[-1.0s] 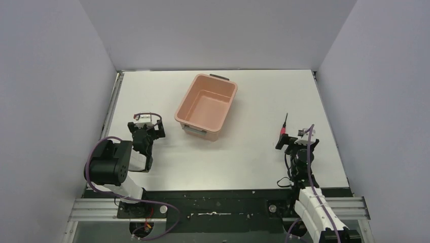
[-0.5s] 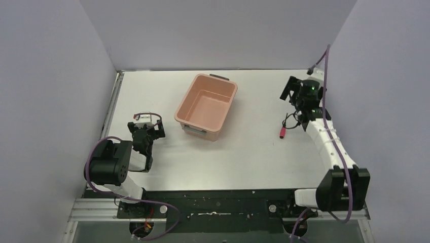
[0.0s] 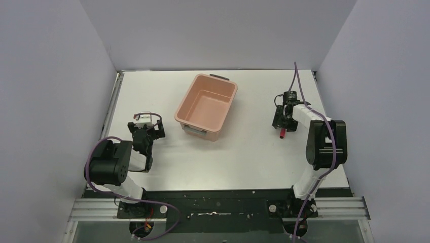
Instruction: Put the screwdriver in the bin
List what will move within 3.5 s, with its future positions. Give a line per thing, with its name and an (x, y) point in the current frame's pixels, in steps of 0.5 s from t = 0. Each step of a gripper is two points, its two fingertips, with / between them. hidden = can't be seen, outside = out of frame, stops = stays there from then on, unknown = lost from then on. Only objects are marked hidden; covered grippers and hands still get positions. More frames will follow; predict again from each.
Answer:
red-handled screwdriver: (284, 126) (289, 102) (261, 89) (222, 99) (208, 109) (211, 113) stops
right gripper: (280, 127)/(288, 128) (285, 104)/(291, 105) (257, 91)/(264, 92) (219, 102)/(225, 102) (203, 111)/(213, 111) (202, 109)/(221, 108) (210, 92)/(242, 90) (252, 126)/(284, 124)

